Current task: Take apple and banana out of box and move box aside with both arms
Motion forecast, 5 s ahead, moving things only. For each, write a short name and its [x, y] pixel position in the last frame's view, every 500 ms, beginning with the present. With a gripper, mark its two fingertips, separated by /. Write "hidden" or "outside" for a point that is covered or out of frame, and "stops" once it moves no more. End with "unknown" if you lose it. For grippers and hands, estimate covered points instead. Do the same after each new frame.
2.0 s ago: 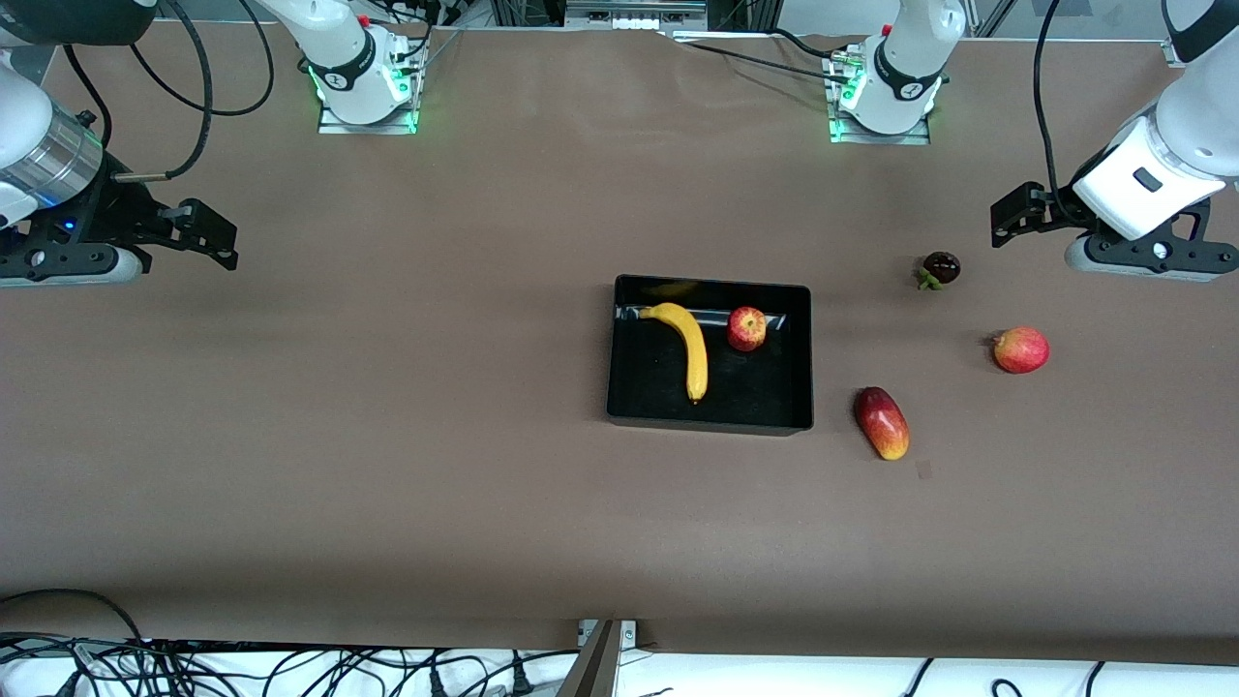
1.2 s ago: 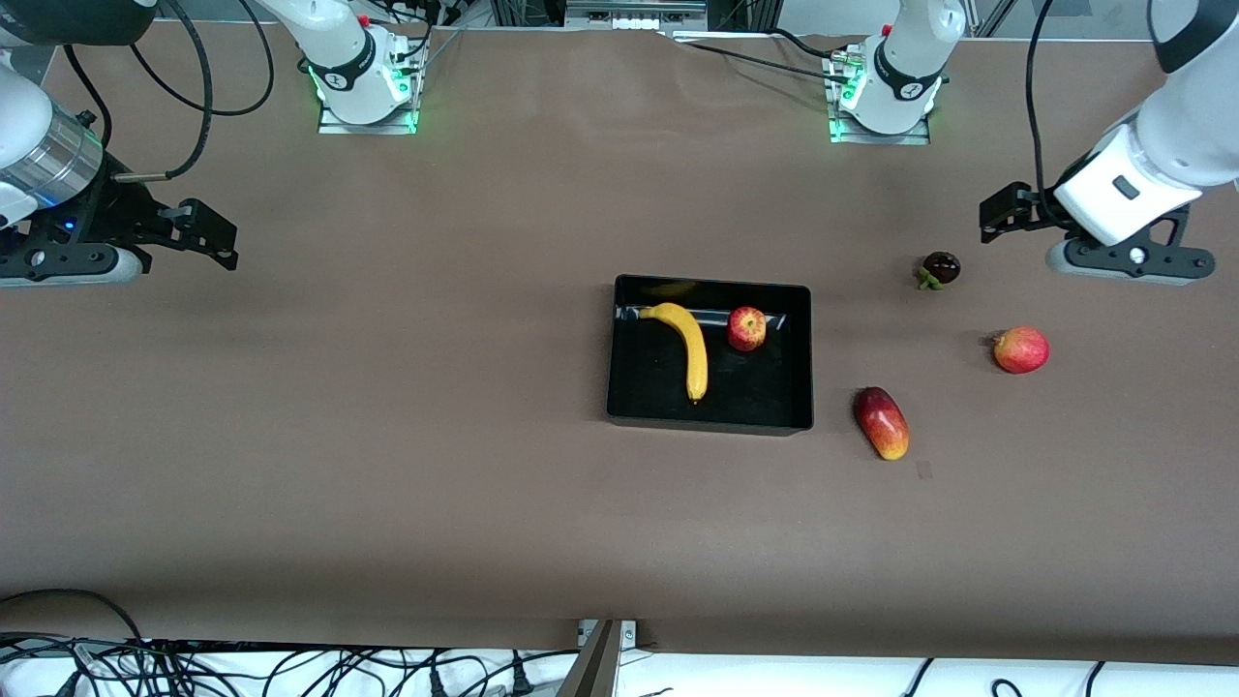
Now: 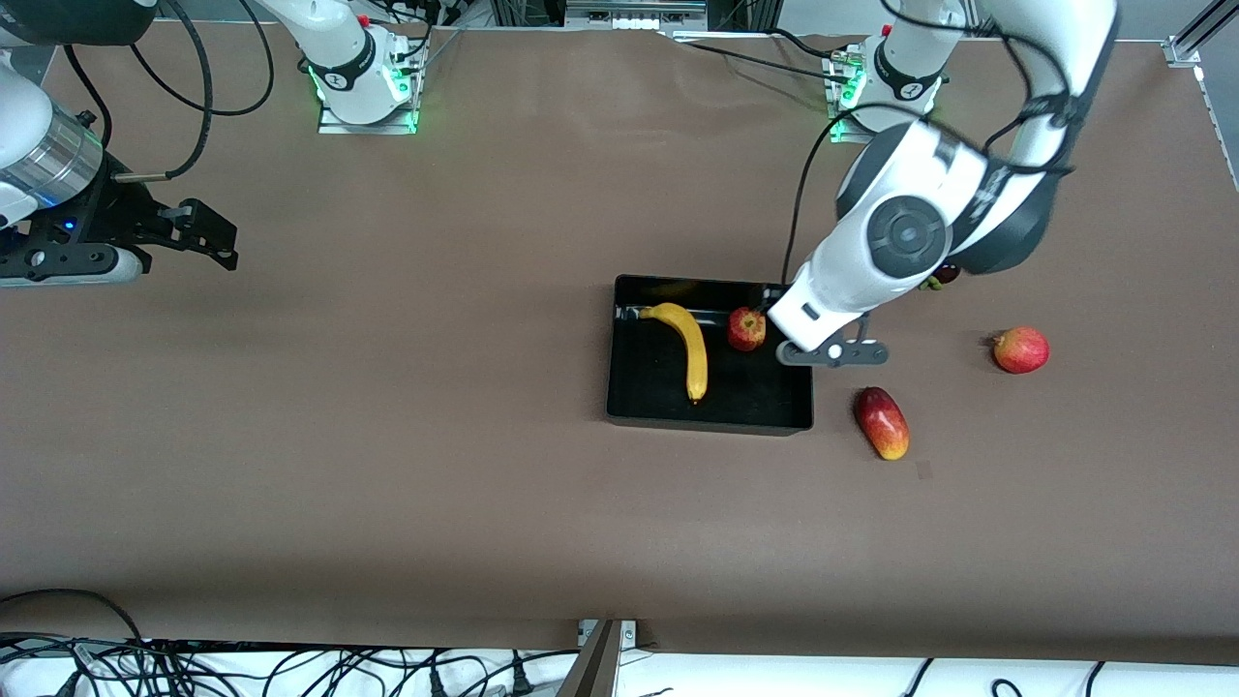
red apple: [747, 327] [747, 327] hidden hidden hidden [855, 309] [893, 314] [880, 317] stops
robot's left gripper: [765, 309]/[825, 309] [732, 325]/[784, 329] [723, 329]/[773, 333] [730, 330]/[763, 333] [743, 334]/[779, 336] [858, 313]/[899, 318] [874, 315]/[910, 322] [865, 314]/[898, 321] [858, 313]/[911, 323] [775, 315]/[833, 325] [696, 338]/[747, 351]

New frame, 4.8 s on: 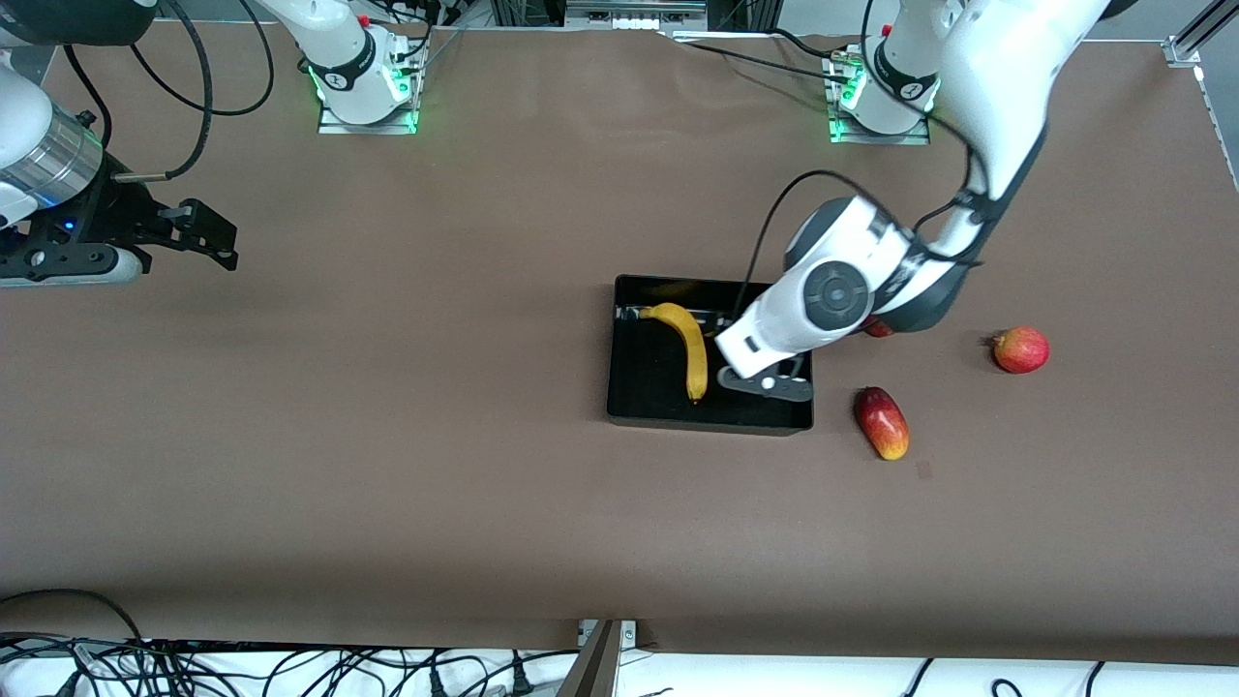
yellow banana: [687, 345] [687, 345] [687, 345] [684, 339] [700, 352] [746, 363] [837, 370] [929, 377] [955, 385] stops
robot's left gripper: [718, 334]/[771, 345] [676, 338]/[727, 351] [667, 337]/[715, 349] [680, 343]/[703, 349] [687, 358]/[705, 362] [728, 357]/[749, 358] [850, 348]/[873, 348] [961, 375]/[982, 378] [953, 393]/[972, 397] [942, 393]/[983, 403] [975, 366]/[1041, 382]
robot's right gripper: [152, 266]/[230, 263] [152, 266]/[230, 263] [152, 266]/[230, 263] [152, 266]/[230, 263] [152, 266]/[230, 263] [156, 266]/[235, 263] [220, 269]/[299, 257] [320, 280]/[389, 262] [460, 292]/[522, 285] [585, 296]/[638, 300] [596, 307]/[635, 312]

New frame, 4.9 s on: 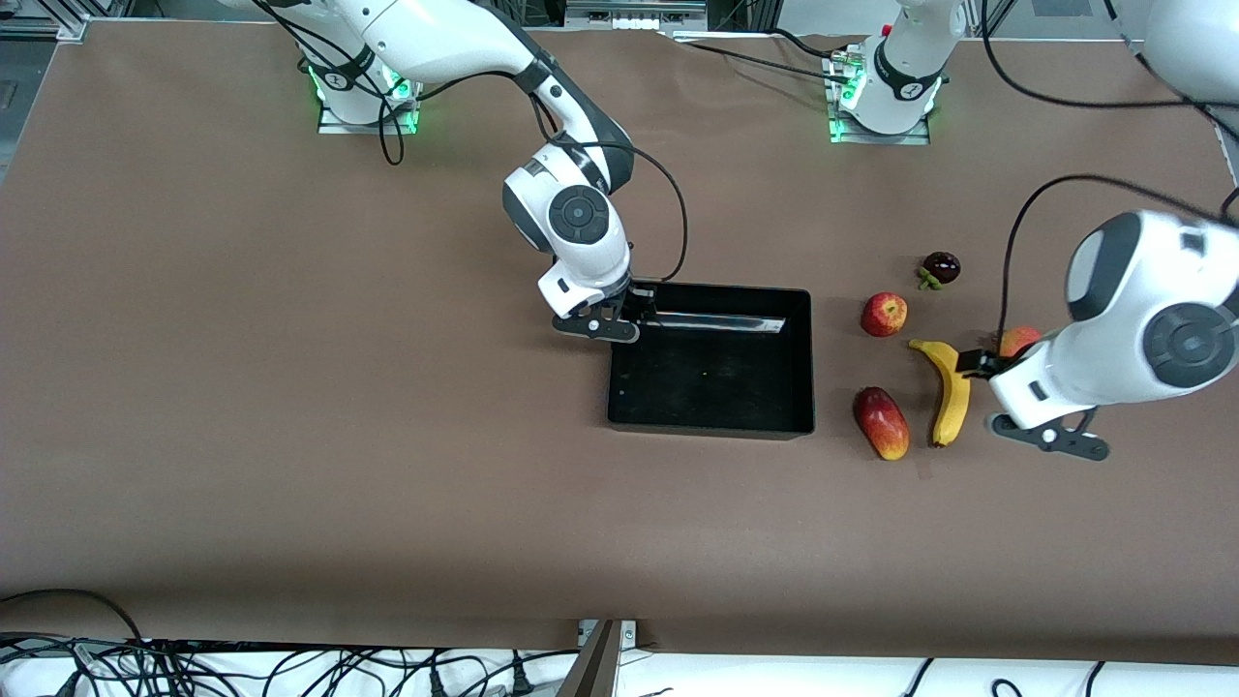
black box: [710, 358] [707, 363] [703, 369] [653, 377] [530, 390] [406, 403] [346, 389] [335, 381] stops
robot's left gripper: [968, 372]/[1032, 388] [999, 318]/[1076, 333] [1039, 272]/[1119, 283] [1019, 258]/[1099, 267] stops
robot's right gripper: [595, 305]/[638, 311] [595, 319]/[635, 324] [603, 334]/[617, 336] [578, 355]/[581, 356] [436, 380]/[439, 380] [289, 390]/[292, 389] [253, 372]/[256, 372] [247, 368]/[250, 368] [241, 370]/[257, 369] [221, 379]/[275, 372] [187, 322]/[252, 312]

